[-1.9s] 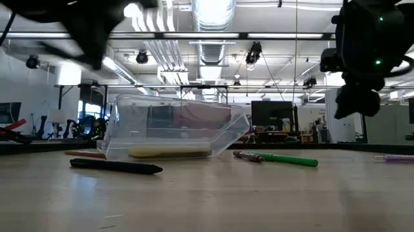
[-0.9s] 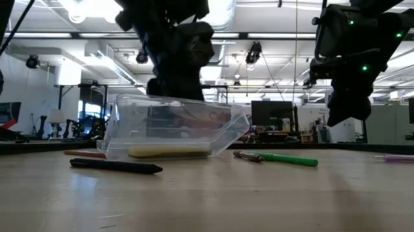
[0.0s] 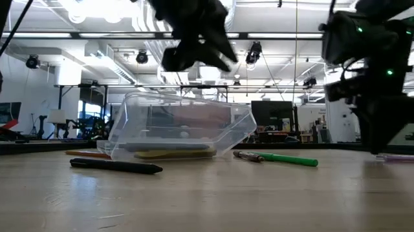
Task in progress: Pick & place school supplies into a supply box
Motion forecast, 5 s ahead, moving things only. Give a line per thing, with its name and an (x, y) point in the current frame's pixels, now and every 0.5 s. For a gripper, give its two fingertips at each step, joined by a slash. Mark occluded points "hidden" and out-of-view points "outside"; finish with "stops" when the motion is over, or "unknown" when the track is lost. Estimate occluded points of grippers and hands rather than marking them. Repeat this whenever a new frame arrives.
light purple pen: (402, 158) (402, 158) (395, 154) (388, 151) (364, 140) (270, 98) (225, 95) (211, 117) (196, 136) (189, 143) (189, 143)
robot's left gripper: (229, 68)/(234, 61) (240, 33)/(246, 26) (231, 53)/(237, 47) (219, 66)/(225, 60) (173, 62)/(179, 58) (154, 47)/(161, 42) (102, 43)/(110, 37) (85, 55)/(93, 50) (79, 61)/(86, 56) (89, 92)/(90, 84) (100, 127)/(96, 126)
robot's right gripper: (375, 155)/(367, 148) (387, 148)/(379, 143) outside/(399, 155) (404, 173)/(396, 169) (337, 129)/(337, 129) (237, 67)/(238, 68) (165, 52)/(165, 53) (173, 119)/(173, 120) (175, 110)/(173, 112) (199, 64)/(196, 67) (237, 66)/(234, 68)

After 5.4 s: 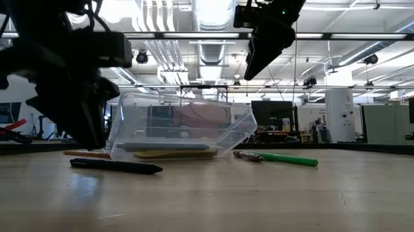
black pen: (116, 166) (109, 166) (98, 122) (87, 77) (103, 65) (158, 101) (161, 131) (160, 140) stops
robot's left gripper: (102, 147)/(96, 148) (91, 168)/(84, 169) (69, 190)/(67, 190) (27, 117)/(25, 117) (129, 38)/(129, 37) (170, 94)/(171, 94) (152, 133)/(156, 131) (186, 98)/(197, 87) (164, 79)/(175, 71) (130, 61)/(138, 50) (109, 50)/(114, 39)
robot's right gripper: (247, 80)/(246, 80) (247, 81)/(246, 81) (248, 83)/(248, 82) (250, 84)/(249, 83) (262, 88)/(260, 86) (294, 94)/(293, 93) (303, 87)/(302, 93) (303, 117)/(306, 121) (309, 112)/(313, 117) (304, 139)/(311, 142) (291, 162)/(306, 164)

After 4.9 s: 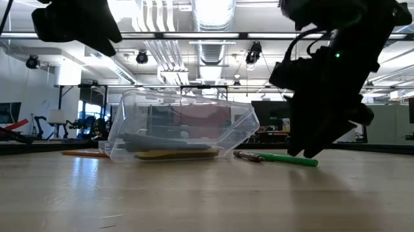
clear plastic box: (180, 126) (180, 126) (180, 126) (180, 126) (180, 126) (180, 126) (181, 126) (181, 126) (181, 126) (165, 126) (141, 125)
dark gray pen: (167, 147) (167, 147) (167, 147) (167, 147) (167, 147) (167, 147) (166, 147) (166, 147) (166, 147) (152, 147) (133, 148)
black pen: (160, 141) (160, 141) (160, 141) (160, 141) (160, 141) (160, 141) (159, 141) (158, 142) (158, 142) (143, 142) (122, 142)
green pen: (283, 159) (285, 159) (287, 129) (272, 98) (199, 75) (176, 113) (177, 125) (178, 137) (178, 137) (167, 140) (151, 143)
yellow utility knife: (177, 154) (177, 154) (177, 154) (177, 154) (177, 154) (177, 154) (177, 154) (177, 154) (177, 154) (167, 155) (151, 155)
robot's left gripper: (113, 53)/(119, 42) (99, 51)/(102, 39) (96, 62)/(99, 51) (98, 60)/(101, 49) (114, 48)/(119, 36) (126, 24)/(132, 11) (126, 25)/(131, 12) (125, 27)/(130, 14) (123, 31)/(128, 19) stops
robot's right gripper: (292, 156)/(307, 158) (301, 169)/(313, 164) (325, 171)/(327, 171) (284, 93)/(285, 94) (208, 68)/(208, 69) (194, 119)/(193, 119) (209, 127)/(206, 130) (200, 95)/(203, 98) (242, 121)/(251, 123) (234, 141)/(245, 143) (244, 145)/(254, 145)

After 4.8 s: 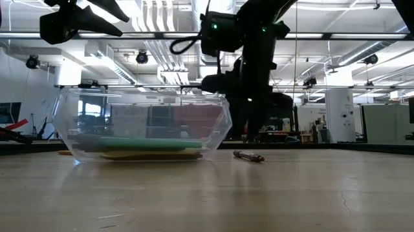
brown gel pen: (248, 157) (248, 157) (256, 156) (231, 120) (186, 84) (148, 95) (153, 137) stops
robot's left gripper: (122, 33)/(128, 21) (122, 34)/(127, 22) (122, 34)/(127, 23) (122, 34)/(127, 23) (123, 31)/(128, 19) outside outside outside (82, 64)/(85, 59) (95, 96)/(91, 97) (98, 121)/(93, 123)
robot's right gripper: (237, 140)/(248, 141) (238, 150)/(249, 151) (244, 163)/(250, 162) (246, 149)/(247, 149) (175, 78)/(176, 78) (132, 87)/(133, 89) (145, 94)/(149, 101) (175, 99)/(184, 103) (194, 67)/(199, 71) (214, 53)/(218, 57) (220, 57)/(224, 61)

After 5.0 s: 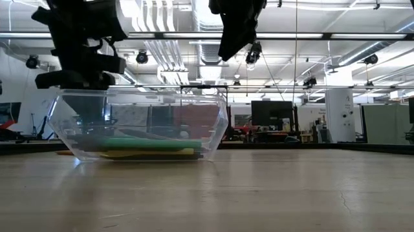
clear plastic box: (138, 126) (138, 126) (138, 126) (142, 125) (148, 124) (149, 123) (149, 123) (125, 122) (101, 121) (96, 121) (96, 121)
dark gray pen: (130, 148) (130, 148) (130, 148) (131, 148) (135, 147) (135, 146) (135, 146) (116, 146) (98, 146) (94, 146) (94, 146)
black pen: (120, 142) (120, 142) (120, 142) (121, 142) (124, 140) (124, 140) (124, 140) (103, 140) (82, 140) (78, 140) (78, 140)
green pen: (149, 143) (149, 143) (149, 143) (152, 144) (156, 143) (156, 142) (156, 142) (138, 142) (121, 142) (117, 142) (117, 142)
brown gel pen: (153, 137) (153, 137) (153, 137) (152, 137) (151, 137) (150, 136) (150, 136) (132, 136) (114, 135) (110, 135) (110, 135)
orange pencil: (88, 155) (88, 155) (84, 154) (61, 154) (36, 154) (80, 113) (160, 86) (132, 109) (104, 131) stops
yellow utility knife: (149, 155) (149, 155) (149, 155) (149, 155) (149, 155) (149, 155) (149, 155) (135, 155) (120, 155) stops
robot's left gripper: (98, 121)/(93, 123) (87, 146)/(78, 149) (84, 154)/(76, 156) (77, 157)/(77, 157) (37, 154)/(37, 154) (88, 107)/(88, 107) (163, 83)/(164, 83) (139, 112)/(139, 112) (112, 114)/(112, 113) (126, 106)/(127, 101) (140, 25)/(143, 19)
robot's right gripper: (220, 57)/(224, 61) (233, 80)/(235, 83) (231, 79)/(234, 82) (230, 79)/(233, 82) (227, 78)/(230, 81) (224, 77)/(227, 80) (225, 75)/(229, 78) (238, 66)/(242, 69) (238, 66)/(244, 70) (217, 61)/(223, 67) (196, 101)/(205, 106)

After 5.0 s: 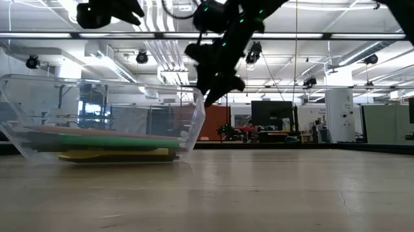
robot's left gripper: (140, 25)/(143, 19) (140, 20)/(143, 14) (141, 23)/(144, 17) (141, 23)/(144, 17) (141, 23)/(144, 17) (140, 22)/(143, 16) (140, 22)/(143, 16) (140, 21)/(143, 15) (140, 21)/(143, 15) (126, 14)/(127, 10) (88, 86)/(90, 85)
robot's right gripper: (196, 101)/(205, 106) (176, 135)/(186, 135) (178, 148)/(183, 147) (193, 153)/(194, 153) (175, 135)/(177, 135) (178, 143)/(188, 143) (179, 150)/(188, 150) (187, 153)/(190, 152) (169, 124)/(170, 124) (171, 110)/(171, 110) (184, 79)/(184, 79)

